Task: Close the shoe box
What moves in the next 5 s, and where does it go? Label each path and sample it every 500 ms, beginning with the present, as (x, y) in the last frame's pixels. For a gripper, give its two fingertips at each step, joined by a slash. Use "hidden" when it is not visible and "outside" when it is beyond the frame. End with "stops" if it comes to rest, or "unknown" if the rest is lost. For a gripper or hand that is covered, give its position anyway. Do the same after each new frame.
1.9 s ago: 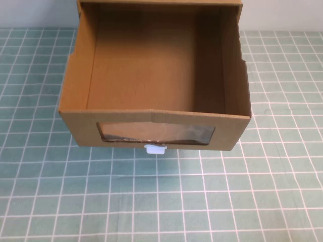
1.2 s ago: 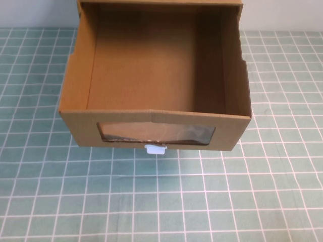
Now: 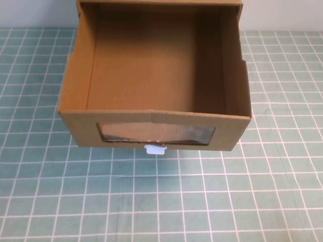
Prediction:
brown cardboard shoe box drawer with window: (155, 78) (155, 78) (155, 78) (155, 78) (155, 78) (155, 78) (155, 78) (155, 78) (160, 65) (160, 53) (159, 45)
right gripper: outside outside outside outside outside (310, 201)/(314, 189) (239, 168)/(238, 157) (166, 142)/(164, 130) (155, 100)/(154, 88) (160, 67)/(160, 56) (163, 38)/(163, 27)

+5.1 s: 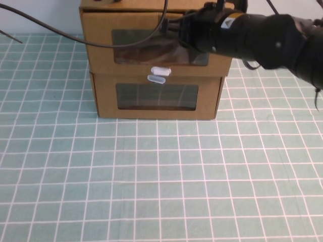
brown cardboard shoe box drawer with window: (159, 43) (159, 39) (159, 34) stops
right gripper: (163, 32)/(163, 21) (158, 26)/(157, 15) (251, 69)/(251, 58) (295, 124)/(297, 114) (306, 188)/(310, 177) (312, 226)/(317, 215) (311, 224)/(316, 214) outside outside outside outside

